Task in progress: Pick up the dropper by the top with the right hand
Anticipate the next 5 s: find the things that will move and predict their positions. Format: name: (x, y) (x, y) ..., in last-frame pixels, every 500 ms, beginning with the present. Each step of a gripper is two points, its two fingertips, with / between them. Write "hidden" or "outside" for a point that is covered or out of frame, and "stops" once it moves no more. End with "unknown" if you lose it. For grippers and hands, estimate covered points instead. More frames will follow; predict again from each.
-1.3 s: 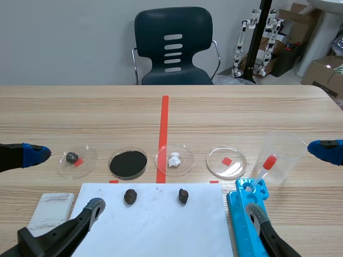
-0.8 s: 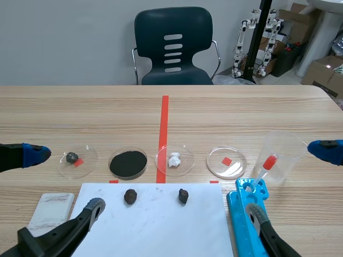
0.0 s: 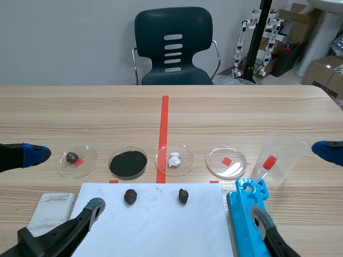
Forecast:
robot's right gripper: (261, 213)/(319, 152) (267, 219)/(315, 171) (243, 209)/(285, 171) (241, 179)/(286, 151) (238, 177)/(283, 151) (240, 176)/(286, 151) (248, 177)/(281, 157) (248, 178)/(279, 161) (251, 176)/(277, 162) (260, 171)/(269, 166) (263, 169)/(266, 168)

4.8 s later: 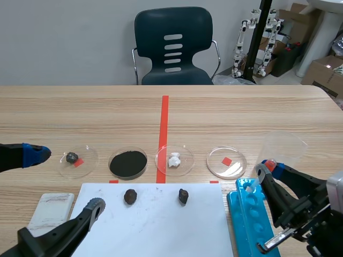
clear dropper with red bulb: (260, 178) (260, 178) (262, 171) (271, 169) (284, 171) (292, 176) (289, 192) (285, 208) stops
robot's right gripper: (263, 170)/(267, 167) (263, 169)/(266, 168) (264, 169)/(267, 167) (267, 144)/(270, 142) (274, 135)/(278, 133) (301, 166)/(304, 164) (291, 212)/(294, 208) (287, 198)/(290, 194) stops

